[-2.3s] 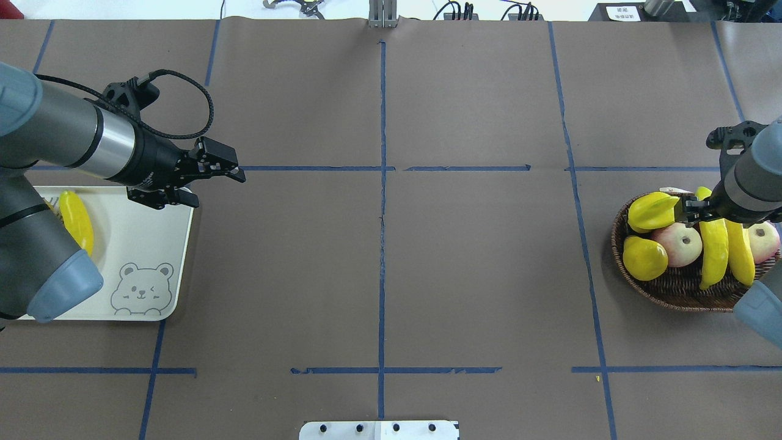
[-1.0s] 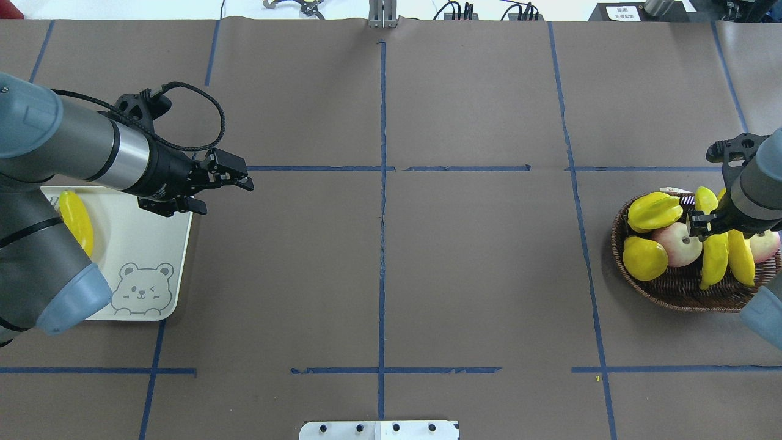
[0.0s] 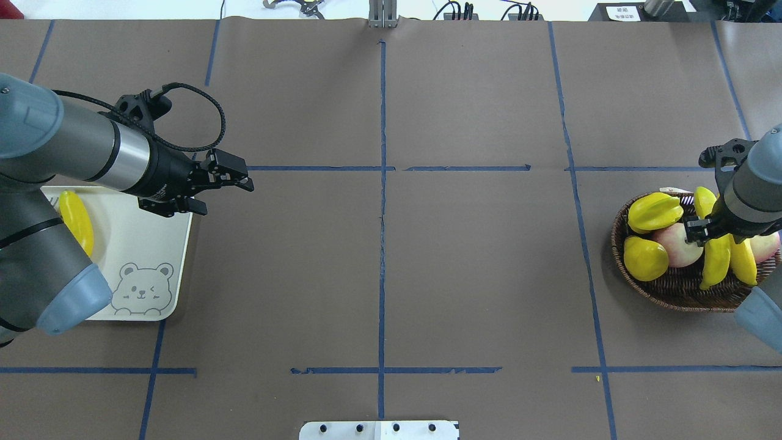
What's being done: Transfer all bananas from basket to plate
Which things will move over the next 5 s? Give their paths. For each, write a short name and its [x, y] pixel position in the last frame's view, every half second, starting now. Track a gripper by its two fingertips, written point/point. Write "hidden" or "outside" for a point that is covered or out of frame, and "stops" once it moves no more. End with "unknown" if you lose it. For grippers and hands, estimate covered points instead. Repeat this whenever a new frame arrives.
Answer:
curved yellow banana: [712, 237] [711, 237] [709, 236] [708, 231] [665, 210] [616, 187] [565, 169] [463, 217] [388, 252] [365, 264] [364, 265]
robot's left gripper: [208, 208]/[251, 186] [209, 208]/[251, 186] [209, 206]/[252, 185] [210, 206]/[252, 184] [210, 206]/[253, 185] [223, 201]/[266, 178] [273, 194]/[314, 164] [304, 200]/[342, 162] [326, 215]/[364, 175] [344, 235]/[383, 197] [350, 240]/[386, 206]
robot's right gripper: [699, 243]/[734, 240] [699, 245]/[733, 242] [703, 245]/[727, 244] [700, 238]/[722, 236] [724, 210]/[746, 209] [668, 176]/[687, 175] [561, 172]/[579, 173] [452, 224]/[471, 226] [382, 272]/[402, 271] [363, 276]/[384, 275] [362, 276]/[383, 275]

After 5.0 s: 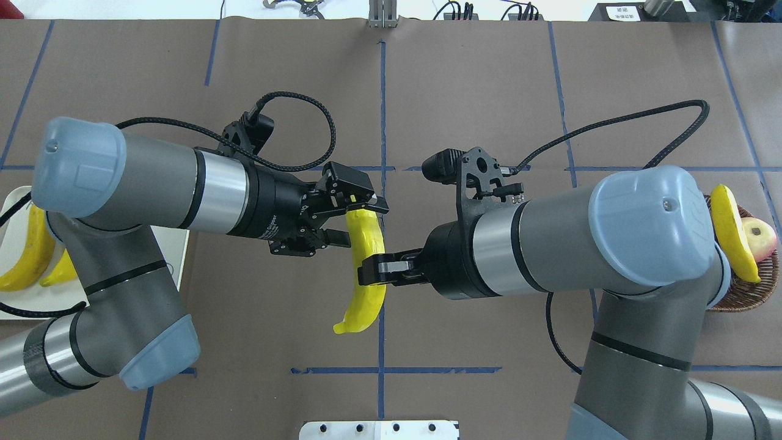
curved yellow banana: [364, 265] [363, 267] [347, 261] [270, 239] [180, 229] [130, 238] [109, 242] [102, 243] stops
robot's left gripper: [349, 240]/[386, 205] [365, 238]/[379, 225] [354, 238]/[368, 225] [276, 205]/[291, 195] [175, 209]/[193, 203] [131, 212]/[149, 206] [107, 217]/[126, 211] [90, 217]/[138, 204] [123, 213]/[175, 198] [152, 209]/[203, 192] [173, 208]/[223, 188]
robot's right gripper: [362, 276]/[383, 275] [356, 276]/[387, 274] [349, 273]/[405, 272] [355, 262]/[411, 263] [367, 247]/[422, 250] [380, 234]/[434, 240] [393, 229]/[445, 236] [425, 225]/[477, 233] [523, 228]/[576, 239] [619, 236]/[677, 234] [679, 230]/[737, 214]

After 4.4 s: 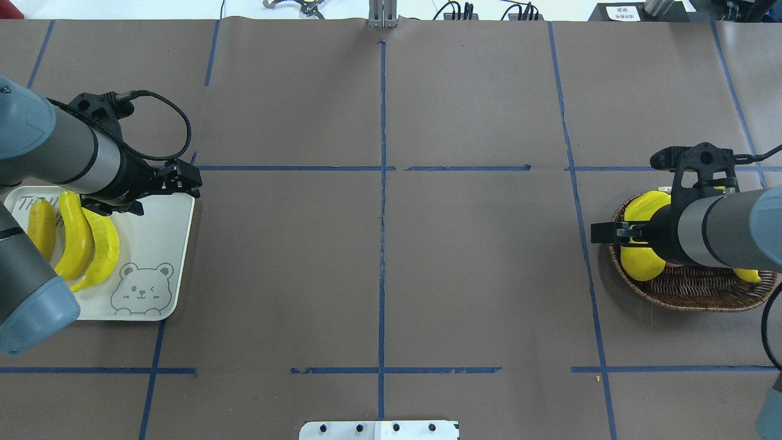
straighter yellow banana: [732, 236] [732, 236] [732, 236] [732, 236] [732, 237] [733, 238] [733, 238] [747, 231] [753, 208] [690, 182] [581, 191]
robot's left gripper: [145, 208]/[196, 192] [169, 208]/[219, 189] [201, 218]/[251, 199] [218, 232]/[268, 213] [223, 238]/[273, 220] [225, 240]/[275, 222] [225, 240]/[275, 222] [226, 240]/[276, 222] [227, 240]/[277, 222] [245, 233]/[294, 212] [283, 222]/[325, 192]
robot's right gripper: [599, 235]/[656, 237] [668, 231]/[726, 217] [701, 236]/[757, 218] [713, 245]/[768, 228] [716, 250]/[766, 235] [715, 257]/[760, 243] [721, 255]/[750, 246] [726, 253]/[752, 244] [757, 229]/outside [684, 195]/[711, 190] [552, 201]/[575, 201]

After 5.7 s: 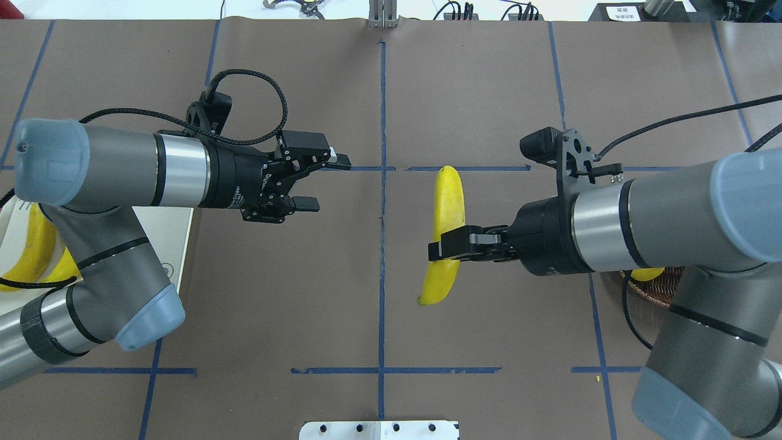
straighter yellow banana: [445, 235] [397, 256] [390, 259] [389, 260] [386, 268] [377, 262] [326, 255] [252, 250] [177, 246] [135, 242] [144, 249]
robot's left gripper: [320, 202]/[349, 164] [346, 206]/[374, 164] [370, 240]/[400, 201] [387, 260]/[416, 225] [402, 258]/[414, 244] [399, 254]/[409, 242] [347, 217]/[358, 206] [243, 210]/[256, 201] [164, 233]/[180, 226] [140, 239]/[155, 234] [119, 235]/[160, 226]
robot's right gripper: [429, 252]/[451, 254] [379, 277]/[402, 276] [373, 279]/[397, 279] [373, 280]/[397, 279] [372, 281]/[402, 280] [372, 280]/[423, 279] [429, 273]/[478, 274] [533, 215]/[582, 221] [607, 179]/[660, 174] [626, 167]/[679, 160] [630, 164]/[684, 158]

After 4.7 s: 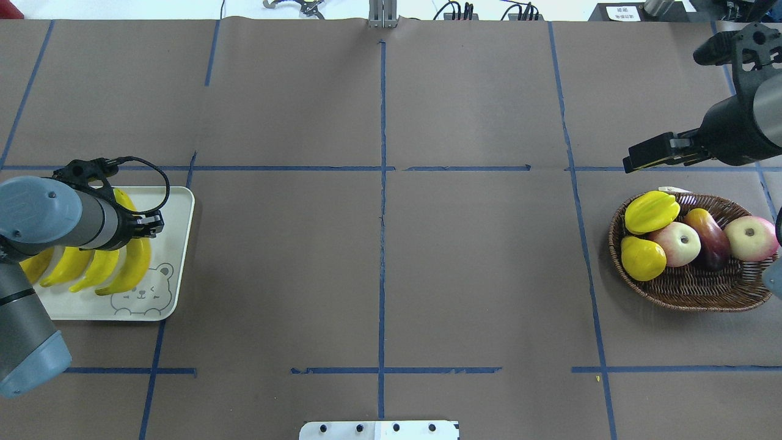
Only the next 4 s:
straighter yellow banana: [132, 242] [148, 251] stops
robot's left gripper: [135, 238]/[154, 232] [107, 228]/[157, 219] [12, 179]/[72, 177] outside outside outside outside outside outside
robot's right gripper: [627, 167]/[680, 160] [636, 164]/[691, 158] [705, 154]/[756, 146] outside outside outside outside stops

